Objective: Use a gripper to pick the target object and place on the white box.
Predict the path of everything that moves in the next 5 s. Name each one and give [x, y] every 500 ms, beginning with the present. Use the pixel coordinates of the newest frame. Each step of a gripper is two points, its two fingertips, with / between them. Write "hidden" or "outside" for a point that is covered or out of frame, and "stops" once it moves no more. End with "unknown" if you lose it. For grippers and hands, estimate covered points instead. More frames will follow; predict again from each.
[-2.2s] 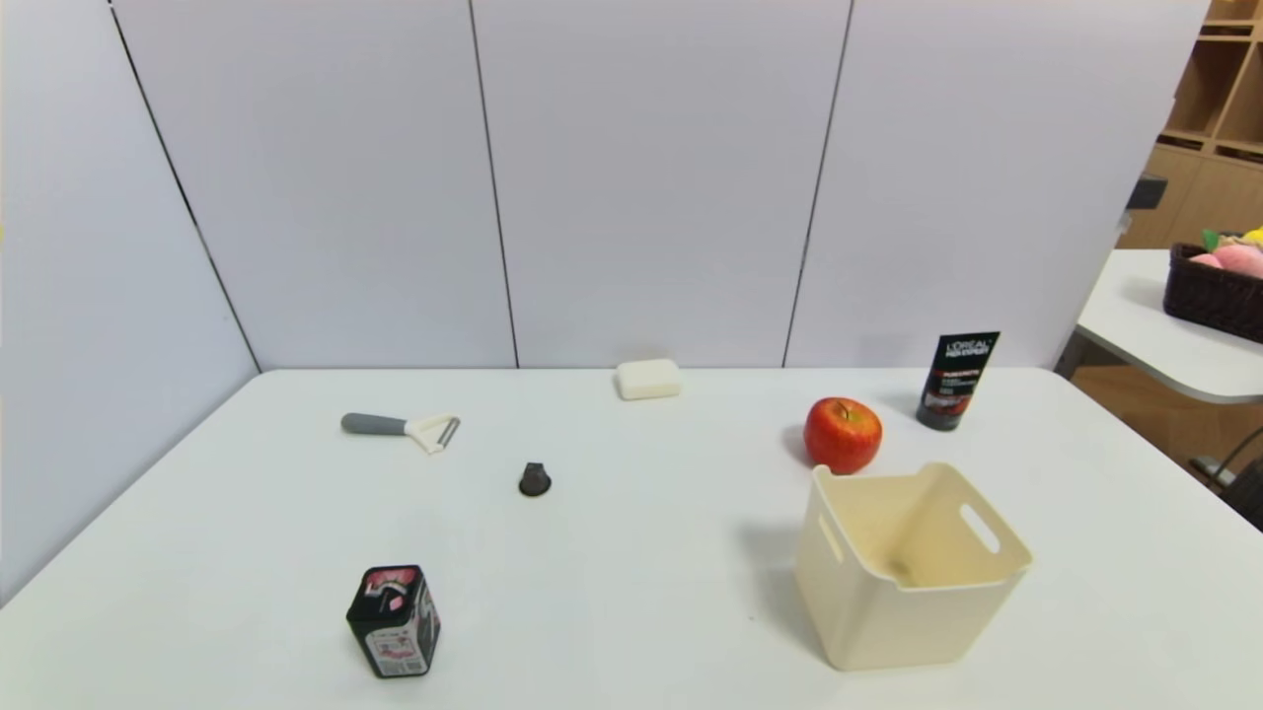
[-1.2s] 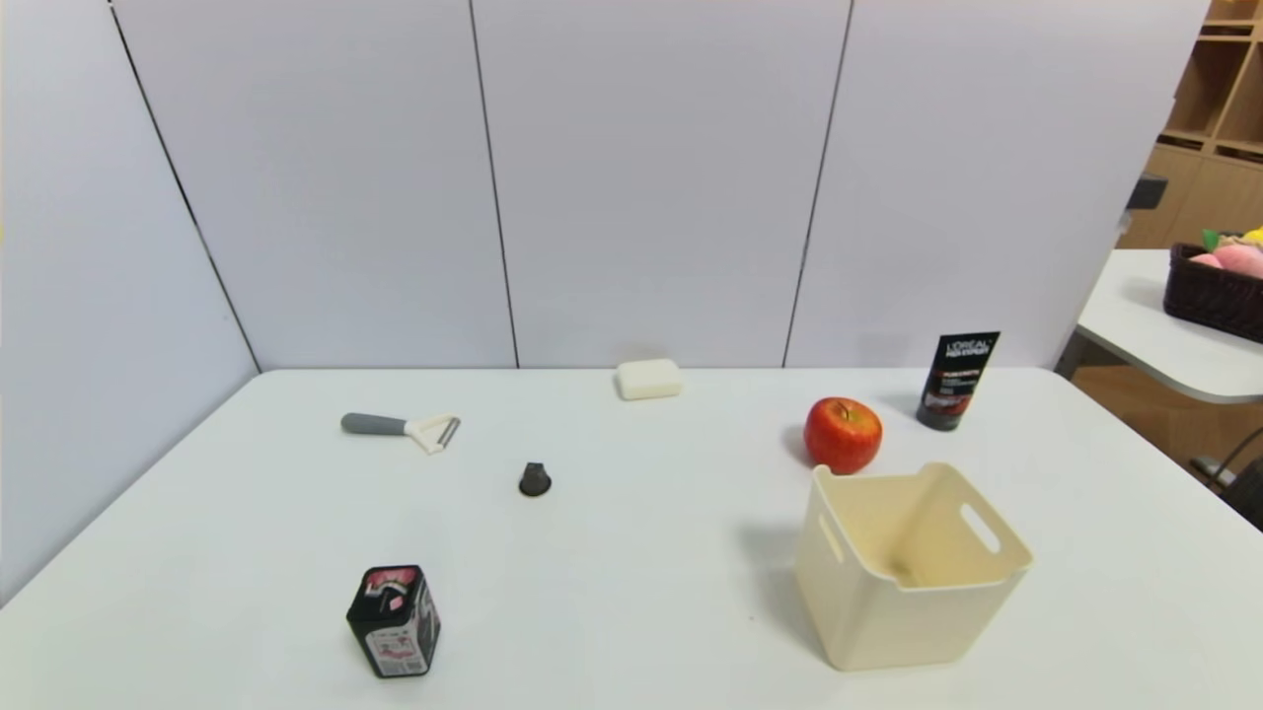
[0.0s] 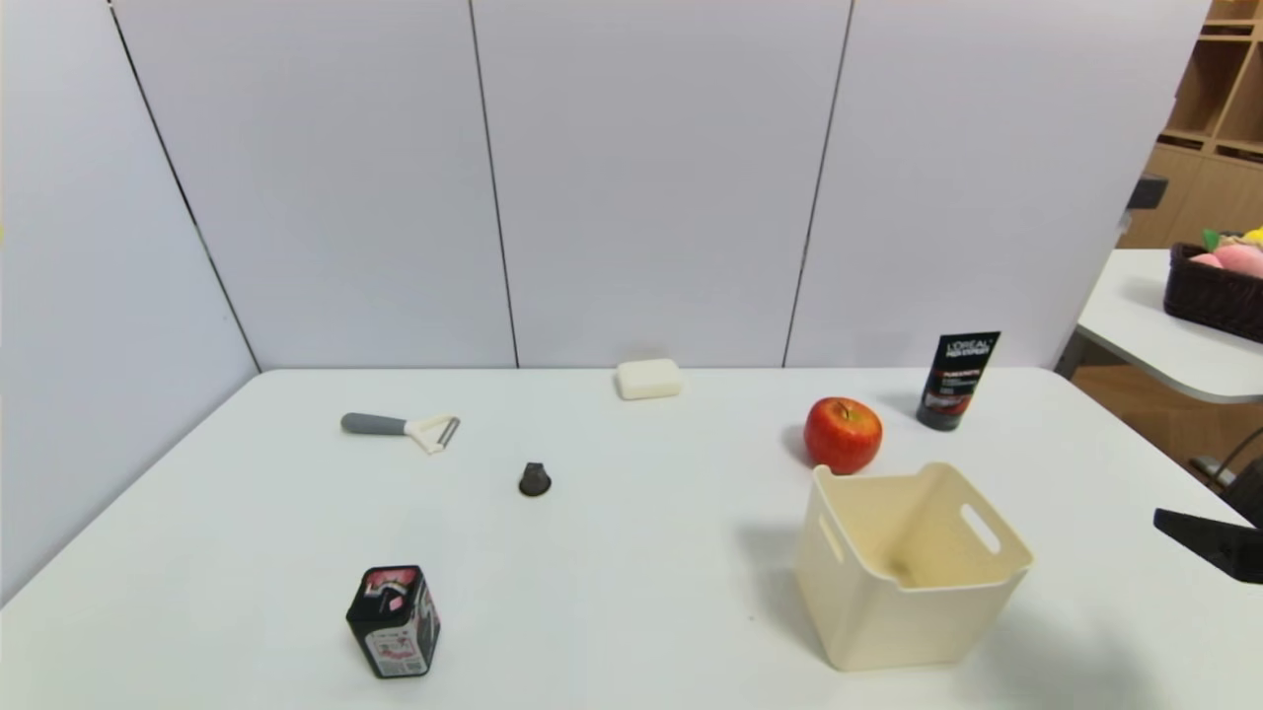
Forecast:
black L'Oreal tube: [955, 381] [955, 381] [955, 381] [955, 381] [955, 381] [955, 381] [955, 381] [956, 381] [958, 381] [966, 366] [981, 337]
robot's right gripper: [1160, 537]/outside [1077, 459]/[1202, 470] [997, 399]/[1103, 402] [936, 401]/[1021, 398] [913, 392]/[992, 390] [904, 387]/[979, 384] [898, 388]/[973, 384] [905, 384]/[962, 381] [920, 385]/[953, 383] [922, 378]/[955, 377] [936, 342]/[970, 340]

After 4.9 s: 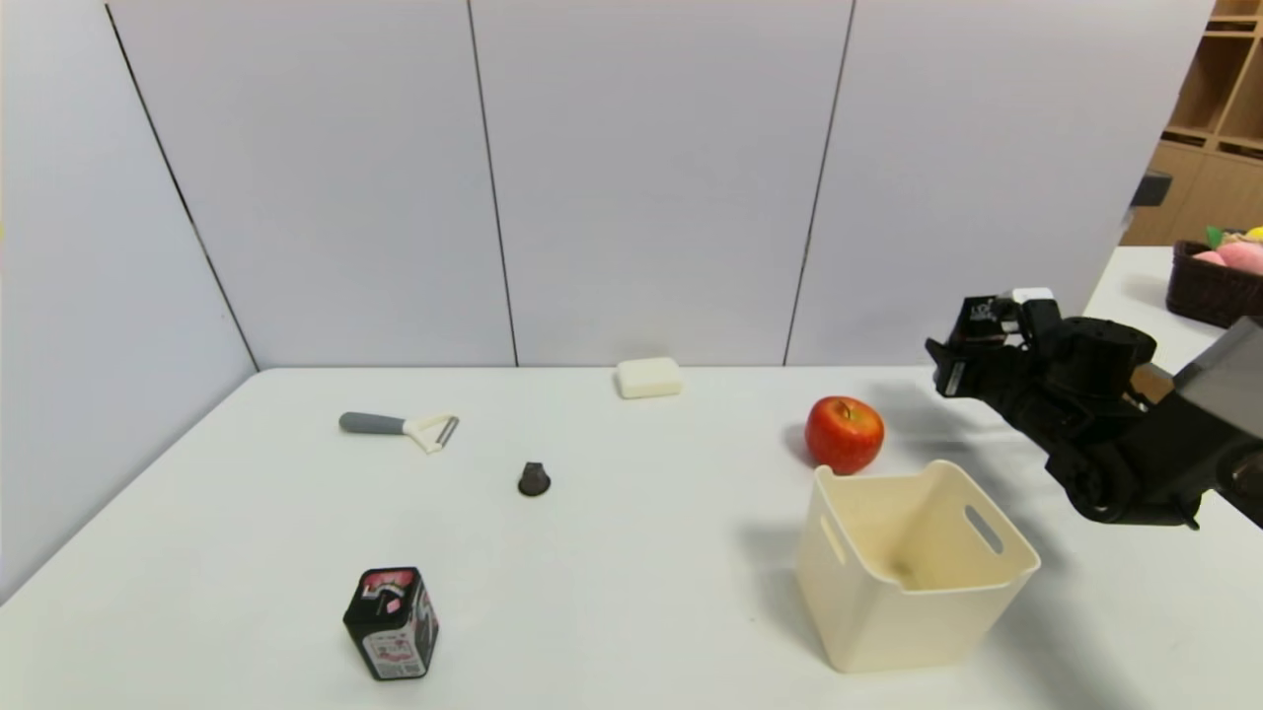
black L'Oreal tube: [975, 345] [1018, 283] [1070, 235] [1031, 280] [1008, 331] [974, 396] [950, 426] [933, 438] [921, 449] [906, 459] [896, 463]
robot's right gripper: [933, 349]/[966, 347] [967, 287]/[1005, 284] [997, 251]/[1038, 246] [944, 296]/[983, 285] [914, 347]/[950, 329] [884, 420]/[917, 399] [869, 452]/[900, 431] [856, 458]/[887, 438] [846, 474]/[876, 452] [835, 482]/[865, 459] [830, 484]/[864, 458]

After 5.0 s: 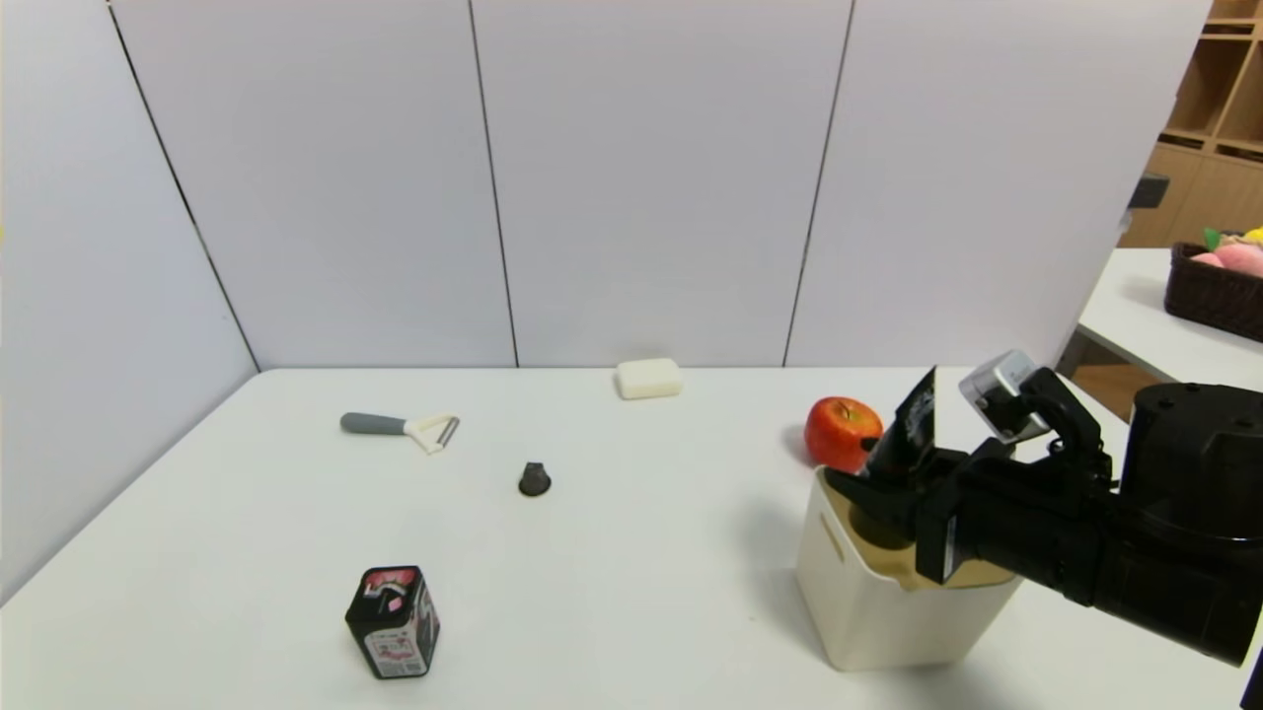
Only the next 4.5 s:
black L'Oreal tube: [896, 463] [871, 504] [856, 529] stops
cream plastic box: [910, 566] [897, 555] stops
robot's right gripper: [830, 484]/[864, 458] [820, 489]/[877, 448] [836, 437]/[906, 396] [958, 381]/[1050, 342] [1166, 455]/outside [1260, 584]/outside [1222, 698]/outside outside outside outside

